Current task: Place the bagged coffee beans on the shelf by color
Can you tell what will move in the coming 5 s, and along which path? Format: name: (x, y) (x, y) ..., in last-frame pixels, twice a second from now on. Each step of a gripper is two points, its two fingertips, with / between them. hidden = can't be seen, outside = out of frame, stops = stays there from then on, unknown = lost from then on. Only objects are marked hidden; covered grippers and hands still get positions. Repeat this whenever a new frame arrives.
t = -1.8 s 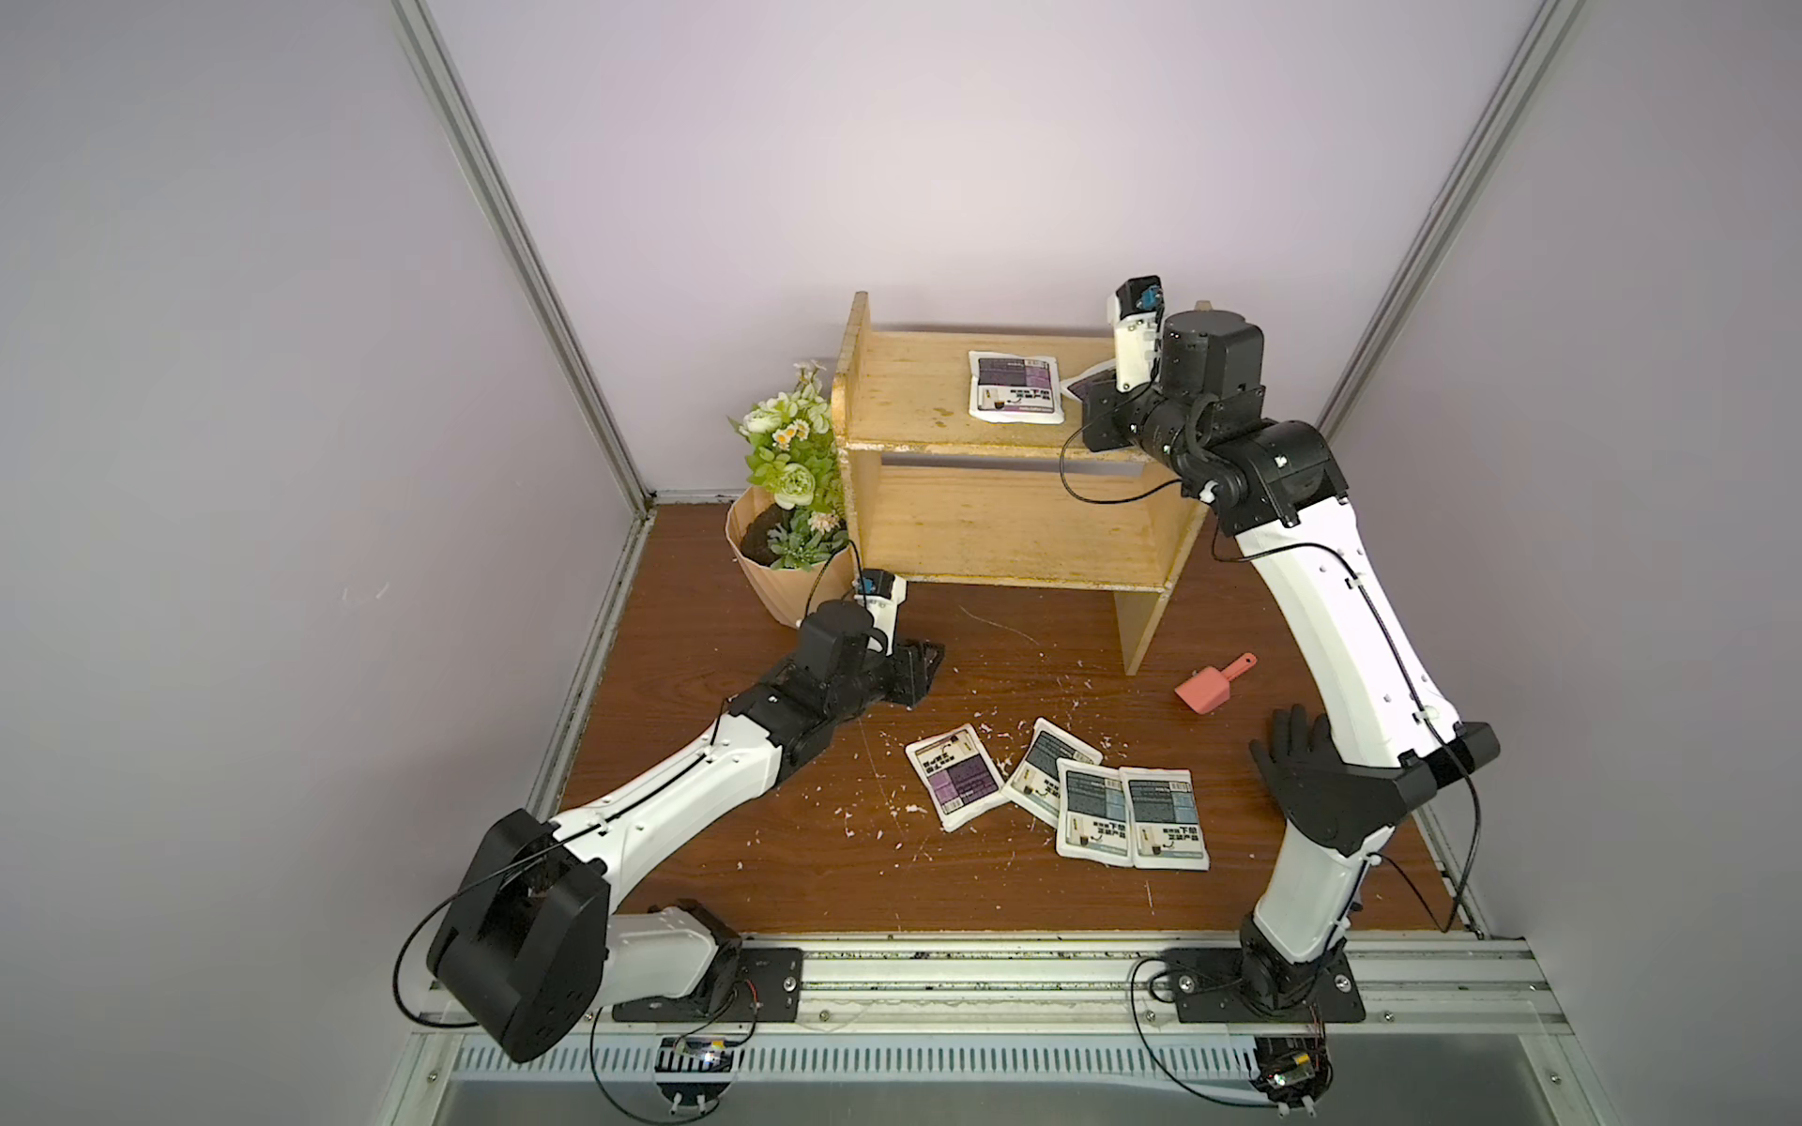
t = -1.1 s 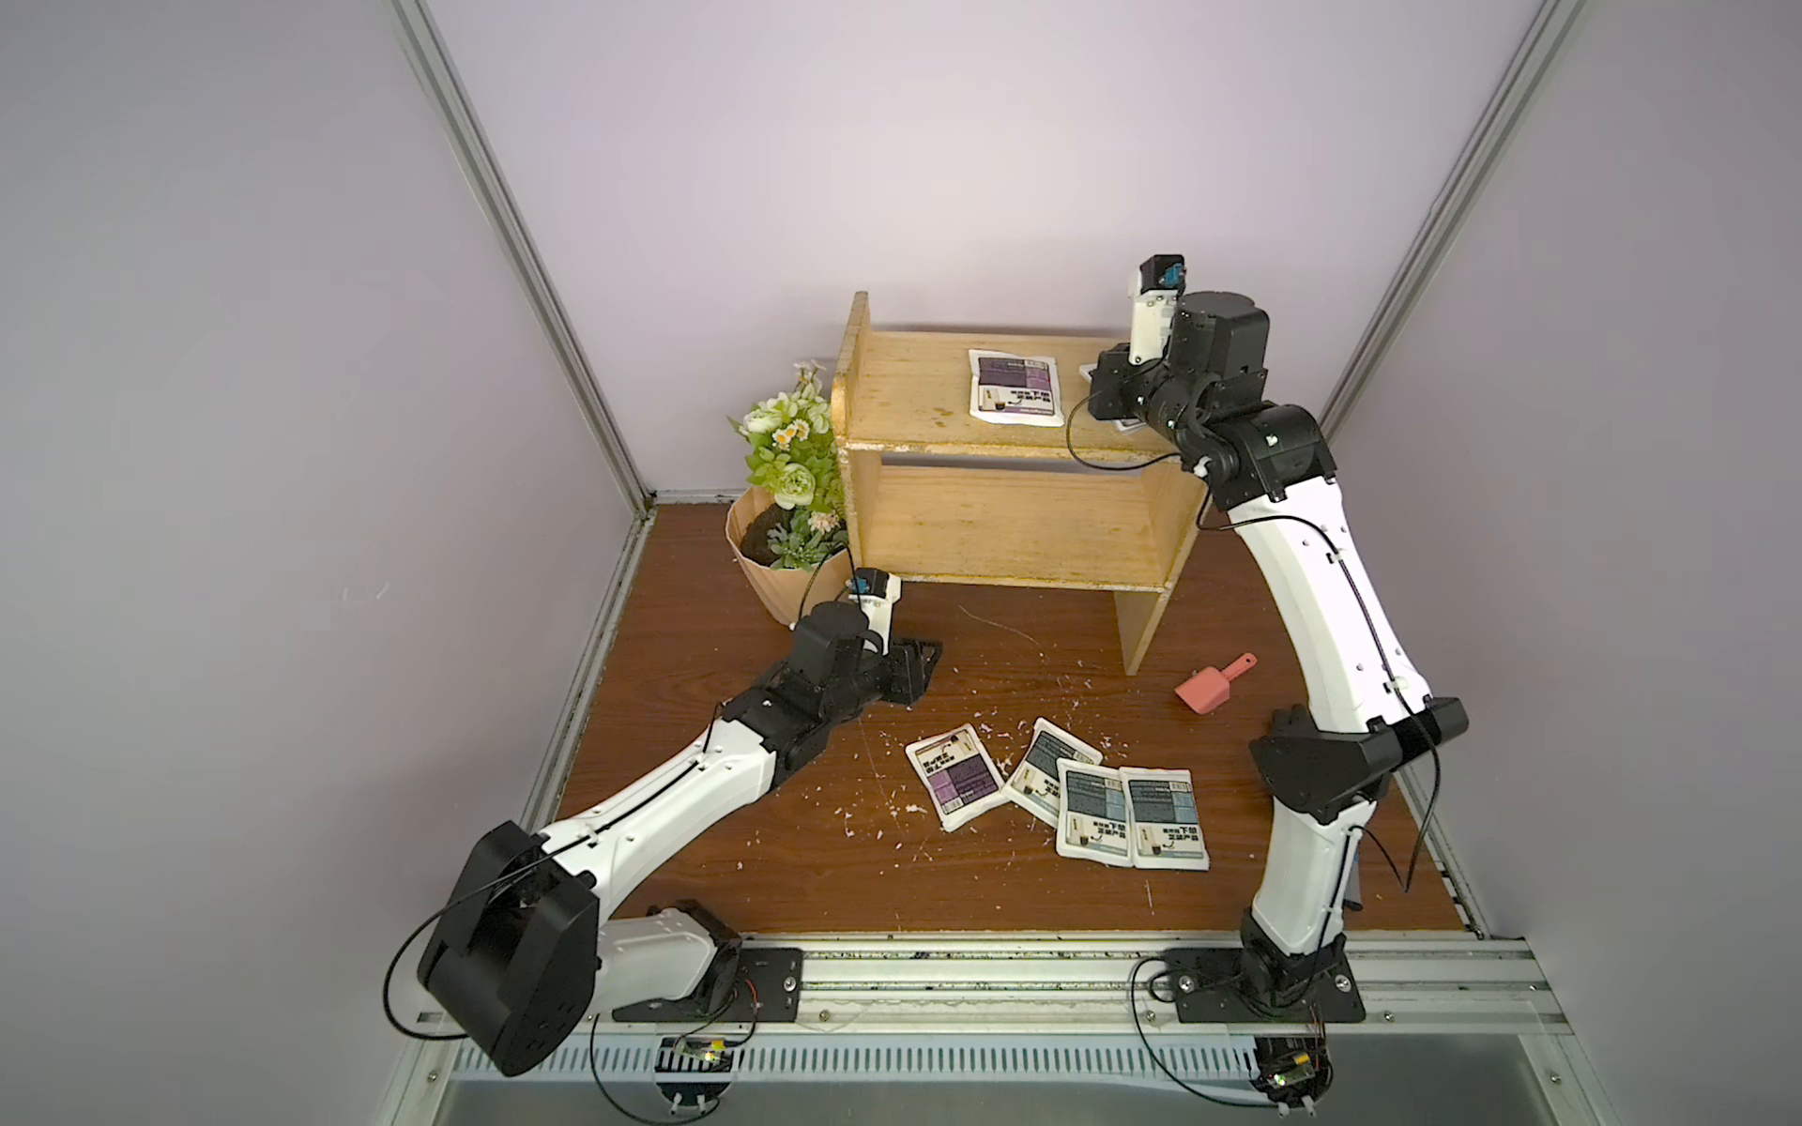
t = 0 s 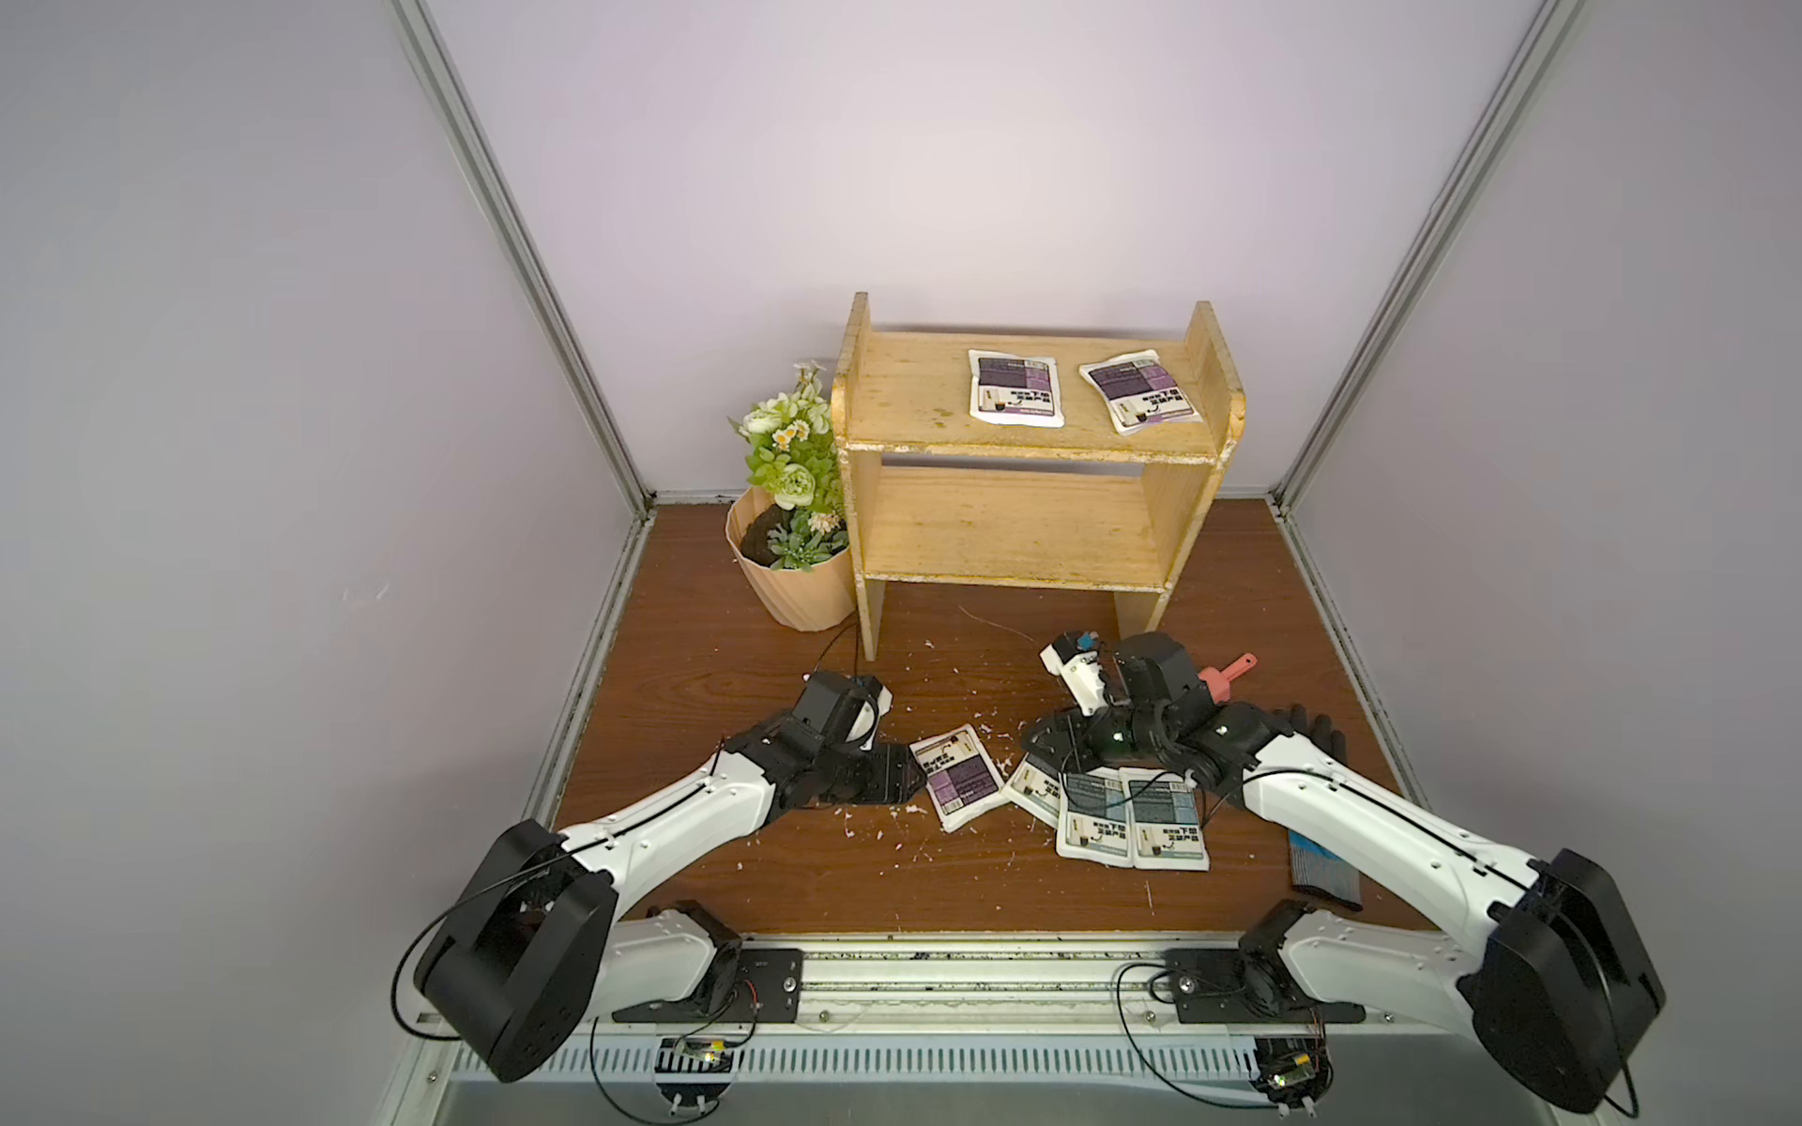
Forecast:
purple-label coffee bag: (957, 777) (959, 776) (969, 773) (976, 770) (961, 765) (935, 752) (935, 734) (935, 728) (936, 677) (932, 575) (908, 476)
robot's left gripper: (885, 781)/(926, 780) (917, 808)/(955, 802) (940, 783)/(972, 777) (945, 776)/(973, 772) (947, 776)/(948, 776) (916, 761)/(917, 761) (923, 744)/(924, 744) (924, 743)/(925, 743) (919, 695)/(925, 694) (931, 595)/(933, 596) (897, 489)/(920, 497)
robot's right gripper: (1019, 740)/(1036, 734) (983, 761)/(1003, 753) (972, 757)/(988, 751) (968, 760)/(979, 756) (960, 755)/(971, 751) (968, 751)/(987, 742) (965, 765)/(979, 760) (959, 746)/(962, 746) (960, 703)/(961, 702) (960, 618)/(960, 617) (931, 515)/(933, 513)

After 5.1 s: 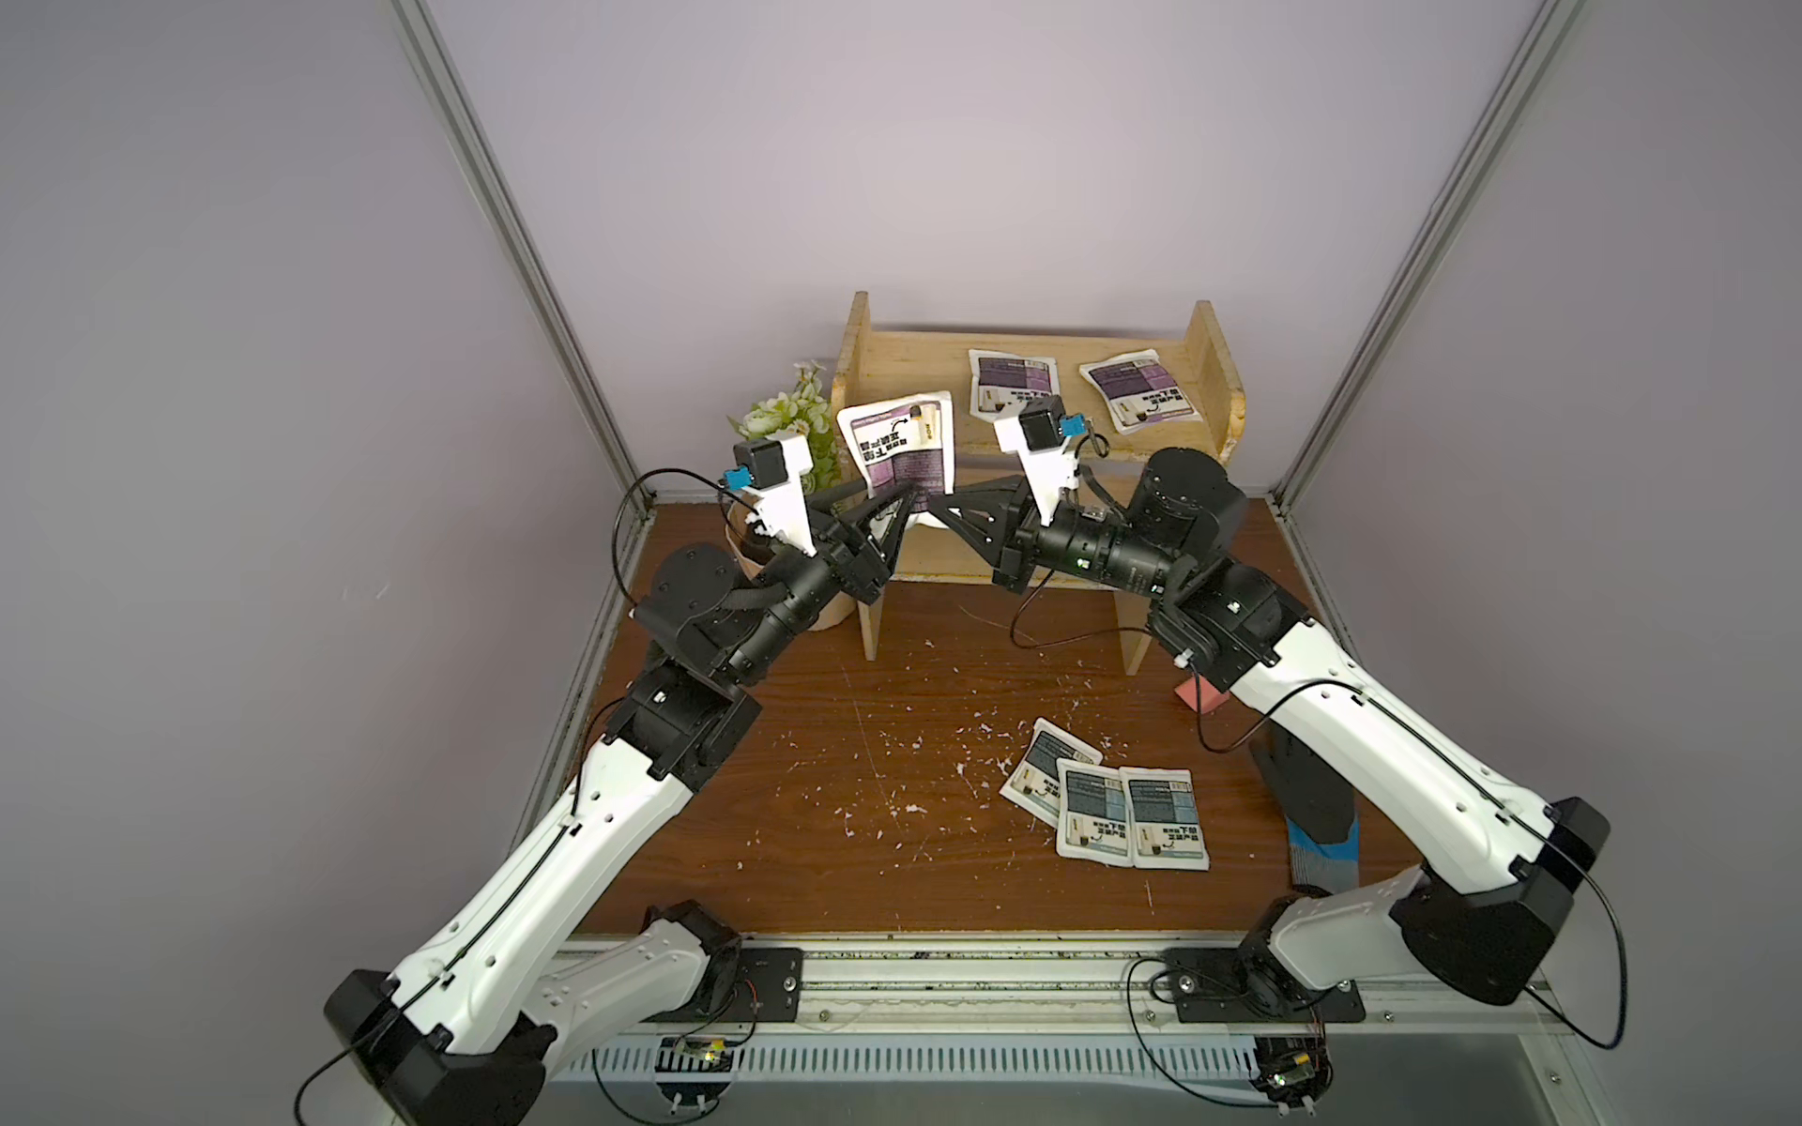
purple-label coffee bag: (901, 459) (912, 414) (921, 319) (925, 274) (921, 327) (915, 355) (915, 375) stops
robot's left gripper: (888, 479)/(915, 487) (839, 460)/(878, 473) (820, 475)/(863, 484) (818, 500)/(861, 508) (821, 505)/(863, 512) (824, 508)/(865, 514) (828, 511)/(869, 517) (836, 510)/(876, 518) (860, 535)/(900, 546) (967, 702)/(996, 725) (993, 747)/(1018, 769)
robot's right gripper: (930, 505)/(931, 502) (944, 453)/(946, 451) (973, 316)/(975, 315) (952, 325)/(954, 325) (939, 355)/(941, 356) (934, 364)/(938, 367) (930, 361)/(949, 375) (951, 364)/(978, 381) (1039, 503)/(1077, 492) (1054, 732)/(1081, 733) (1061, 787)/(1084, 793)

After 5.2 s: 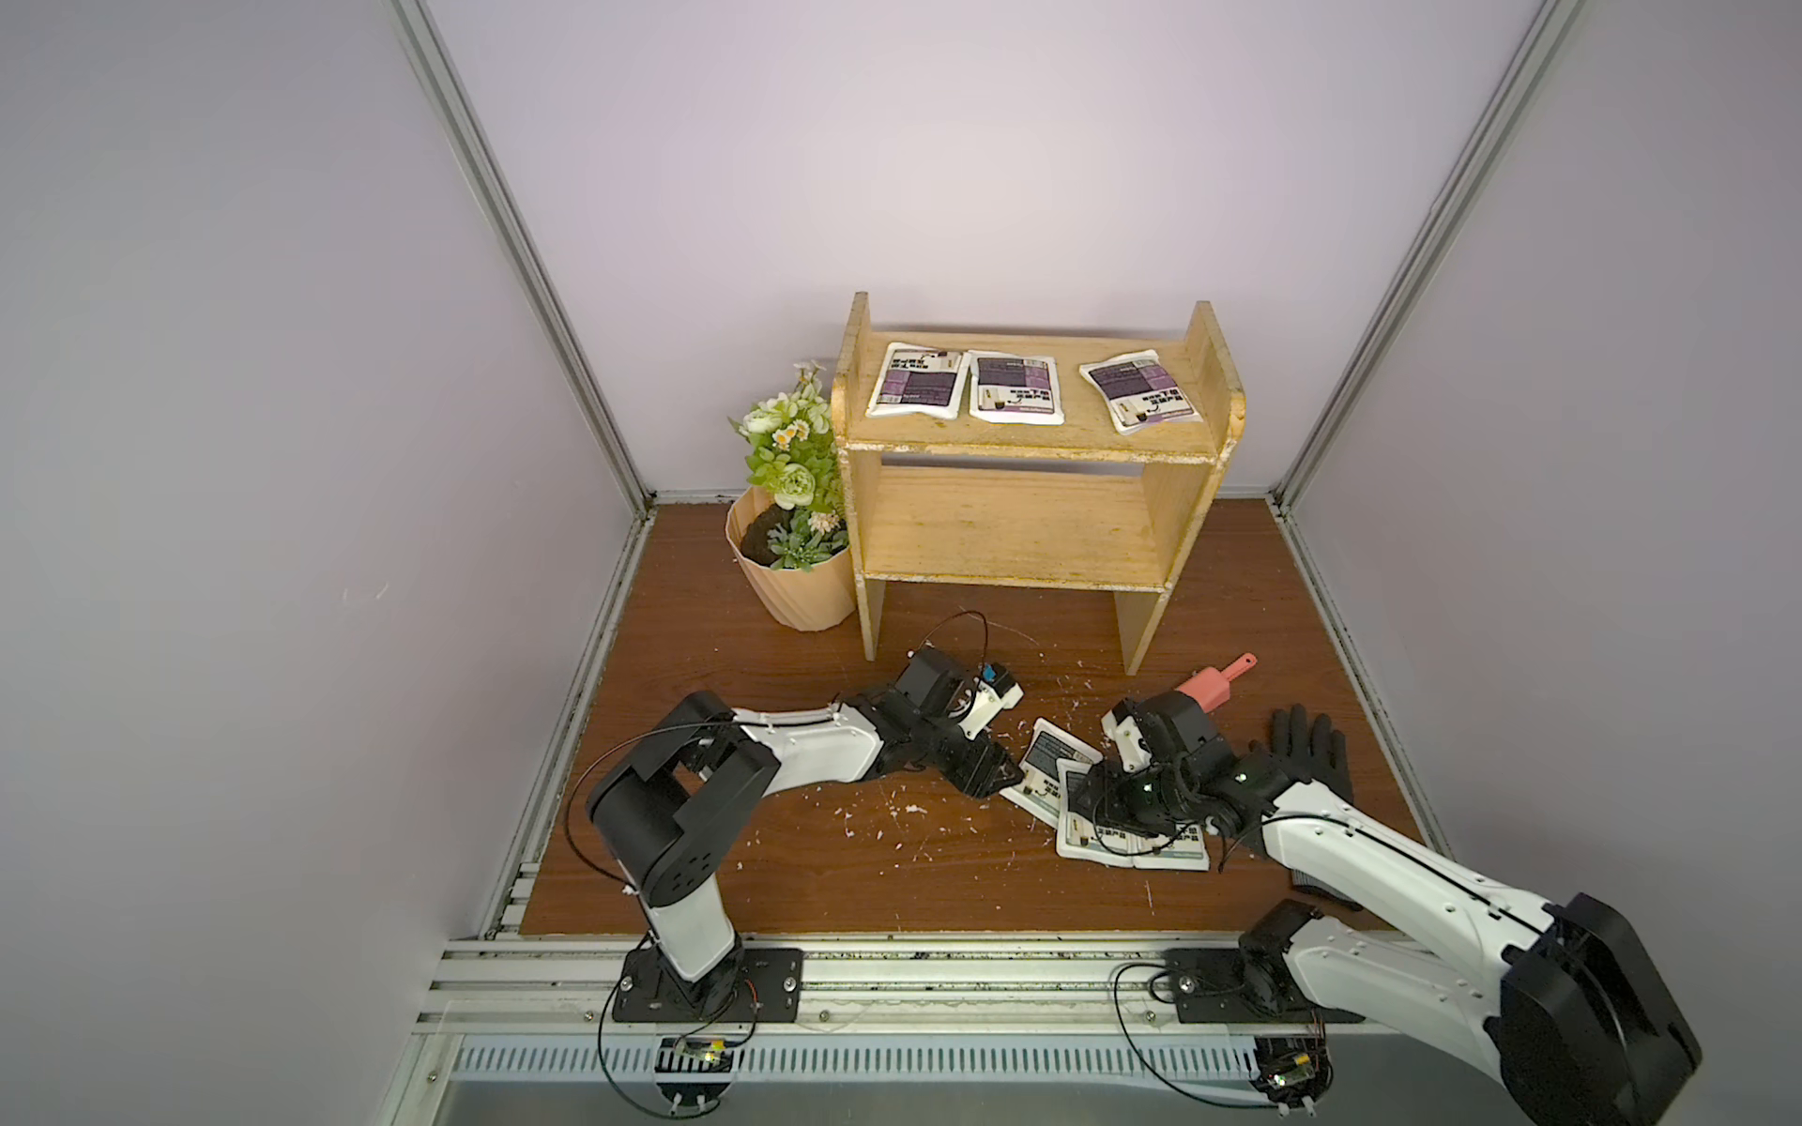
blue-label coffee bag: (1050, 771) (1054, 773) (1064, 779) (1062, 776) (980, 723) (987, 679) (993, 661) (974, 626) (948, 586) (923, 546) (915, 531)
robot's left gripper: (999, 758)/(1022, 779) (1019, 764)/(1040, 782) (1041, 771)/(1057, 786) (1041, 778)/(1041, 778) (963, 729)/(963, 729) (971, 687)/(971, 687) (974, 674)/(974, 674) (950, 652)/(961, 656) (837, 606)/(863, 604) (817, 609)/(844, 607) (815, 606)/(843, 605)
robot's right gripper: (1066, 803)/(1089, 810) (1086, 818)/(1109, 827) (1105, 808)/(1128, 819) (1101, 788)/(1126, 796) (1076, 716)/(1102, 721) (1045, 695)/(1065, 700) (1001, 687)/(1010, 687) (996, 664)/(998, 663) (953, 580)/(955, 580) (924, 559)/(927, 560) (905, 529)/(909, 530)

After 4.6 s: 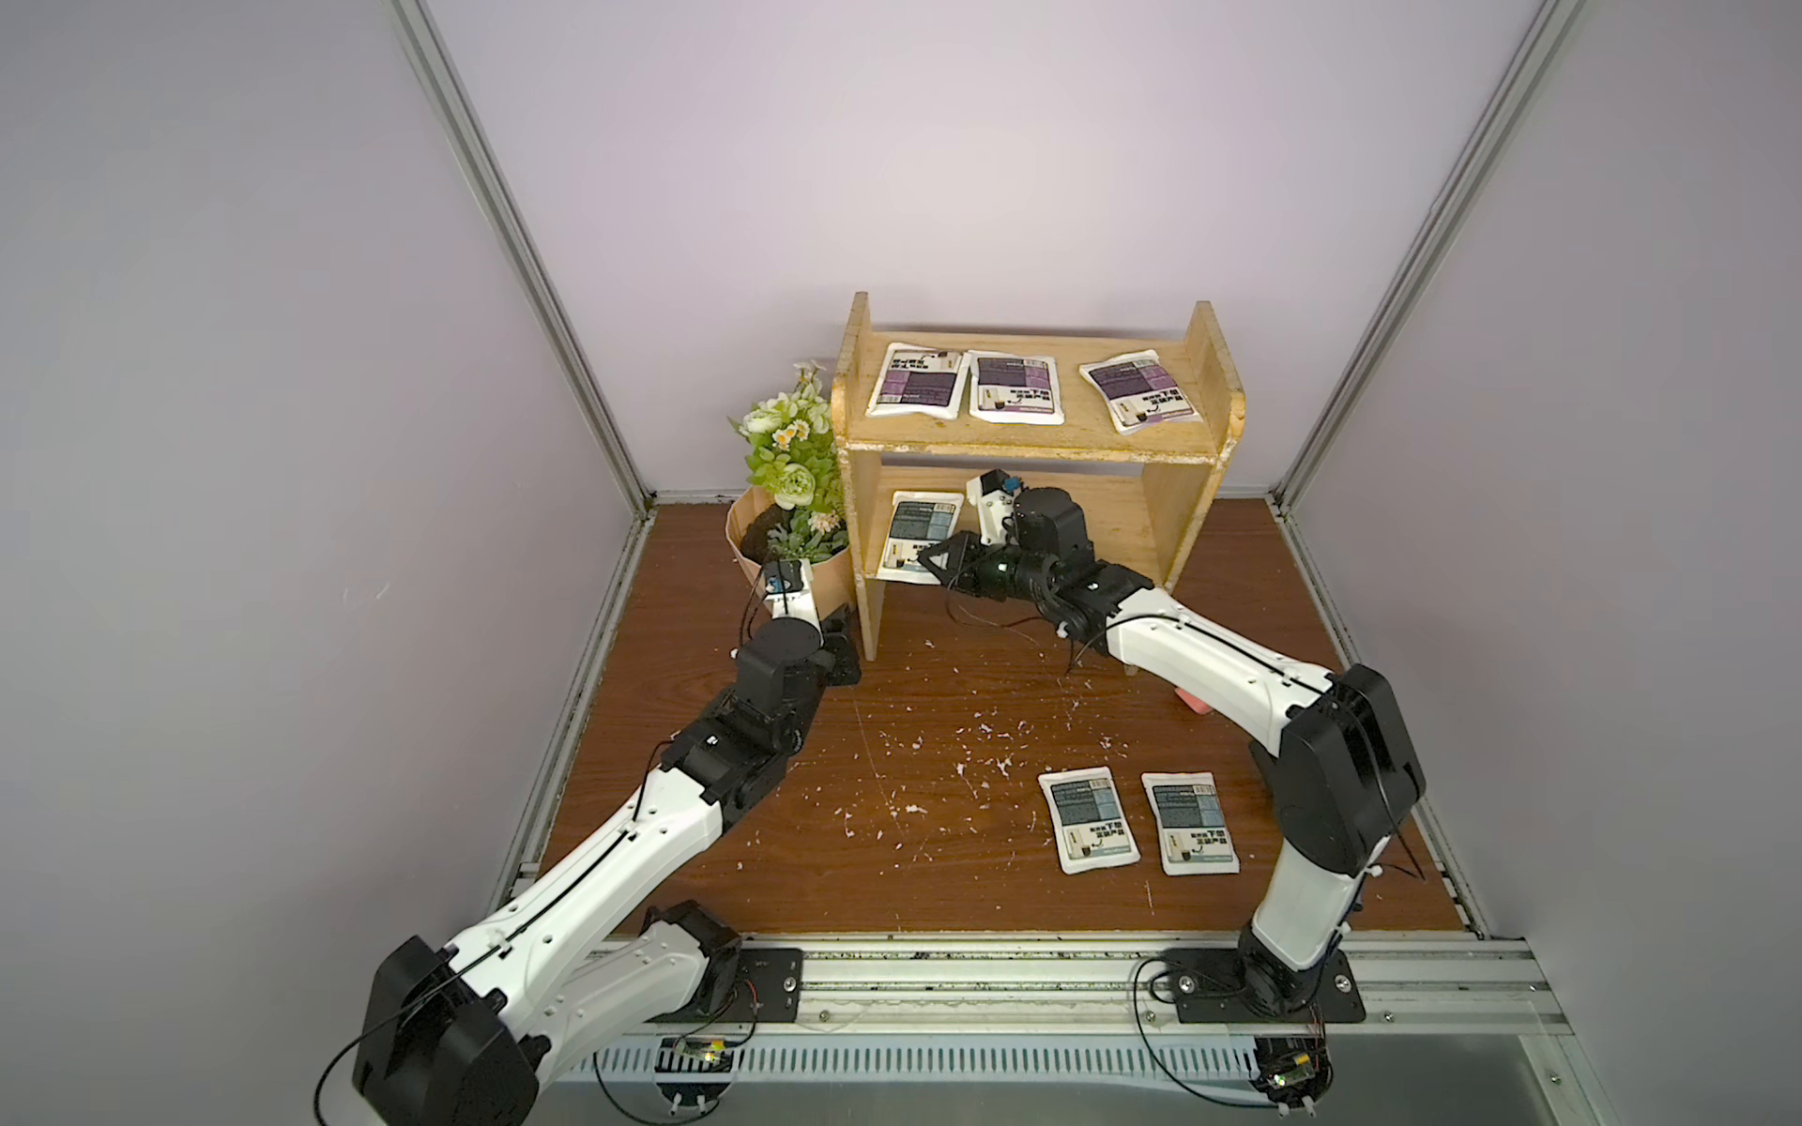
blue-label coffee bag: (1087, 819) (1087, 819) (1087, 819) (1087, 819) (1087, 819) (1087, 819) (1090, 819) (1082, 815) (1068, 805) (1054, 763) (1043, 689)
robot's left gripper: (816, 609)/(844, 607) (815, 606)/(843, 604) (818, 606)/(846, 605) (827, 608)/(856, 608) (919, 699)/(949, 711) (999, 802)/(1028, 819) (1036, 800)/(1064, 818) (1046, 797)/(1069, 812) (1042, 804)/(1044, 805) (1035, 747)/(1035, 747) (1003, 667)/(1030, 683)
robot's right gripper: (920, 553)/(923, 554) (899, 524)/(910, 527) (875, 531)/(918, 535) (940, 565)/(991, 566) (1053, 684)/(1108, 687) (1101, 808)/(1138, 821) (1098, 810)/(1131, 824) (1081, 813)/(1103, 822) (1075, 804)/(1081, 807) (1070, 762)/(1071, 763) (1063, 667)/(1063, 667)

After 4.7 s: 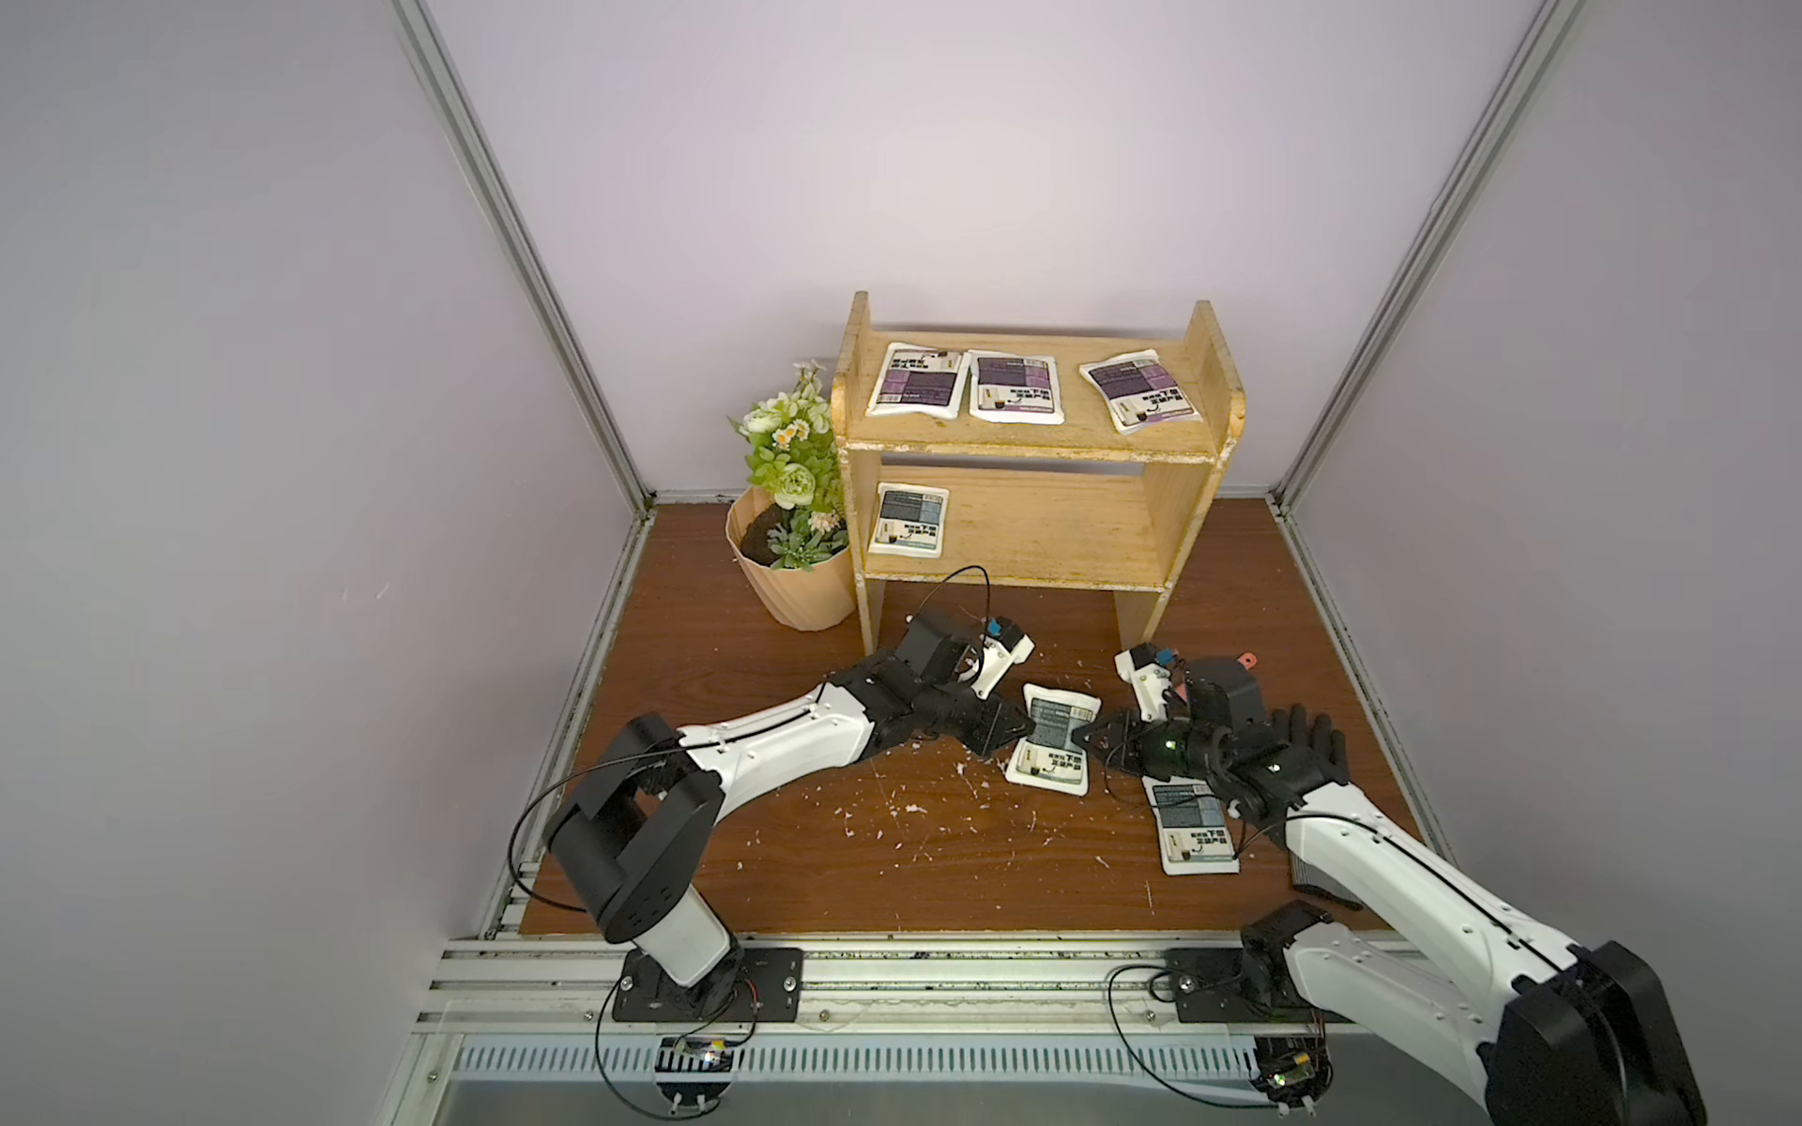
blue-label coffee bag: (1053, 740) (1037, 655) (1020, 569) (1012, 531) stops
robot's left gripper: (1031, 728)/(1035, 730) (962, 615)/(996, 631) (838, 601)/(877, 598) (818, 601)/(857, 595) (821, 601)/(860, 596) (827, 604)/(867, 600) (830, 604)/(870, 601) (828, 604)/(868, 600) (854, 610)/(893, 610) (1022, 721)/(1055, 742) (1084, 768)/(1118, 798)
robot's right gripper: (1069, 735)/(1069, 735) (1056, 631)/(1056, 631) (1030, 559)/(1031, 559) (1027, 530)/(1028, 530) (1025, 525)/(1047, 529) (1014, 540)/(1034, 541) (991, 560)/(992, 560) (1013, 560)/(1013, 560) (1057, 571)/(1059, 571) (1181, 744)/(1189, 748) (1162, 845)/(1168, 849)

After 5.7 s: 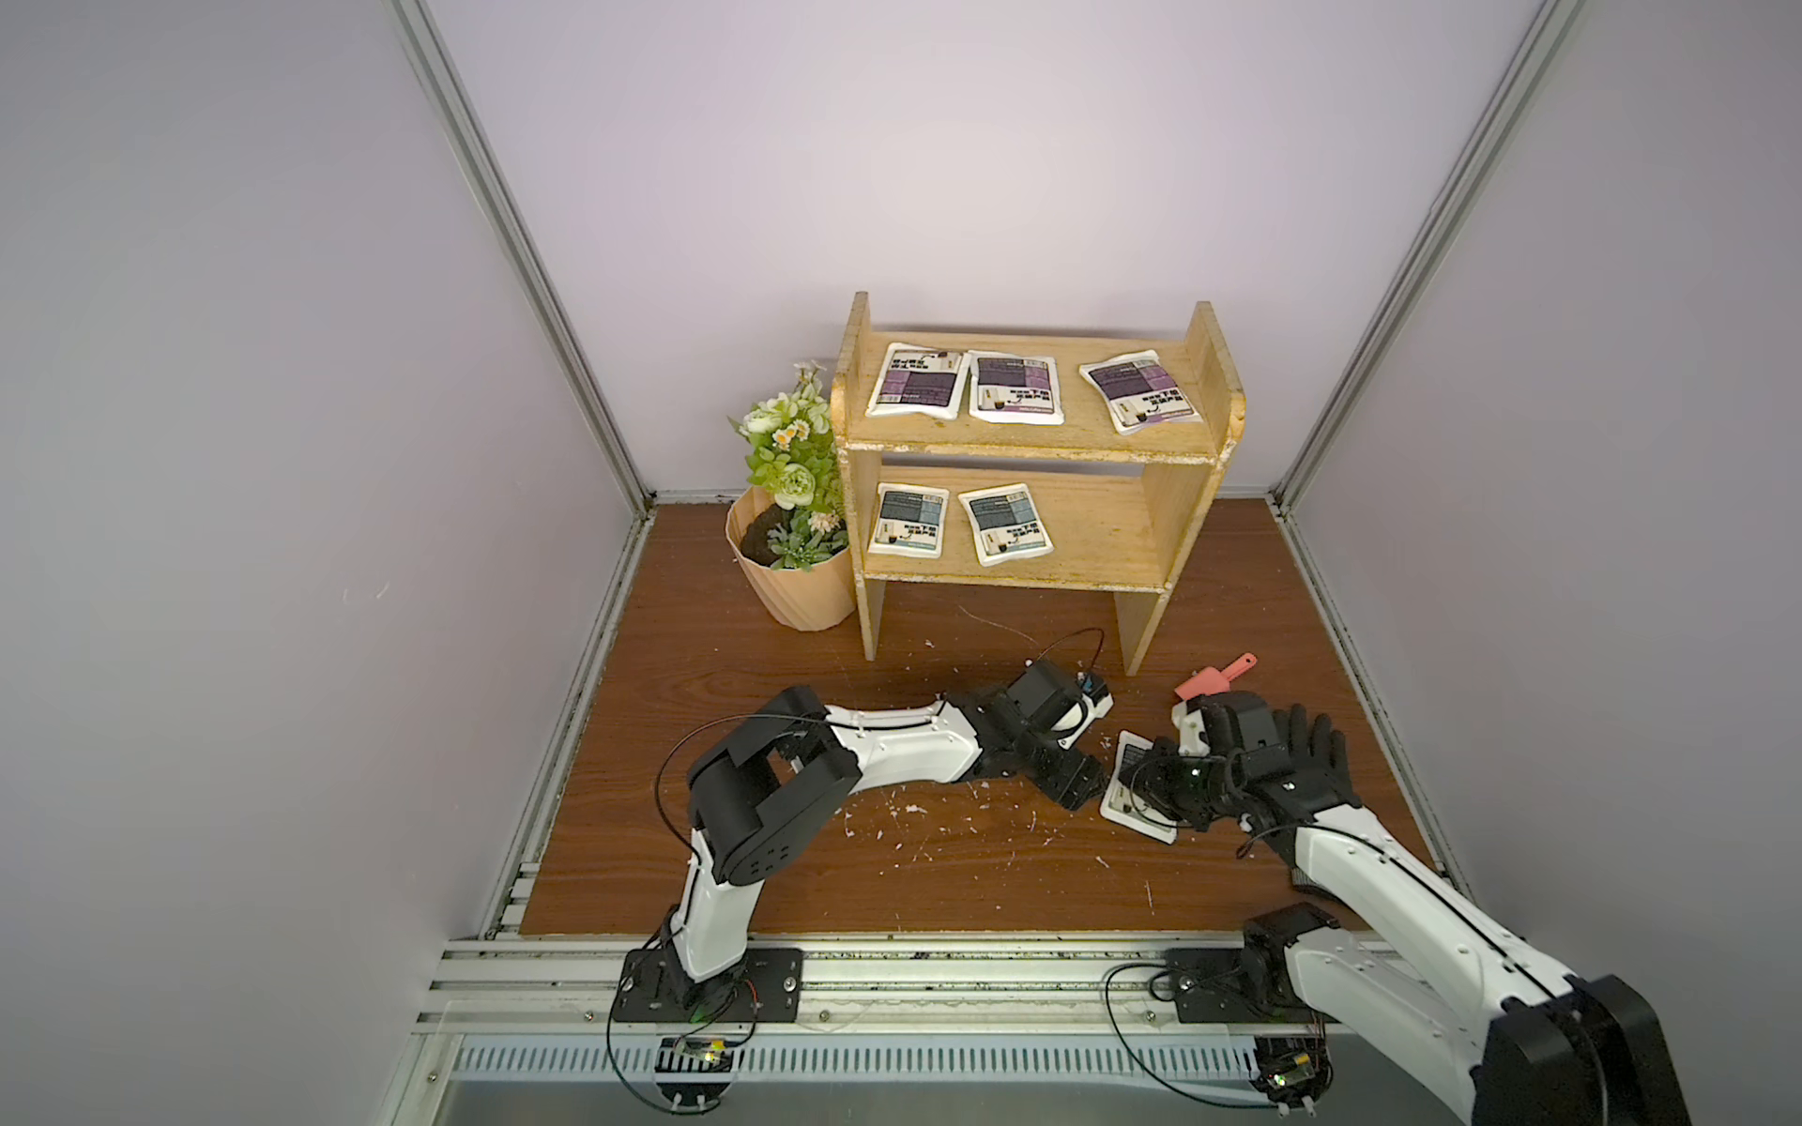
blue-label coffee bag: (1146, 788) (1146, 785) (1146, 785) (1144, 782) (1143, 781) (1127, 786) (1129, 750) (1129, 728) (1123, 711) (1119, 681) (1115, 639)
robot's left gripper: (1066, 755)/(1102, 786) (1087, 754)/(1119, 787) (1091, 765)/(1121, 796) (1109, 775)/(1132, 798) (1123, 783)/(1124, 784) (1098, 785)/(1098, 785) (1108, 756)/(1108, 756) (1102, 737)/(1102, 737) (1099, 719)/(1099, 719) (1100, 711)/(1100, 711) (1037, 695)/(1052, 696)
robot's right gripper: (1117, 774)/(1123, 779) (1163, 787)/(1179, 804) (1167, 795)/(1187, 821) (1148, 786)/(1162, 808) (1144, 786)/(1153, 803) (1141, 778)/(1152, 799) (1136, 762)/(1144, 779) (1122, 736)/(1129, 750) (1123, 733)/(1129, 745) (1125, 713)/(1126, 716) (1130, 715)/(1132, 717)

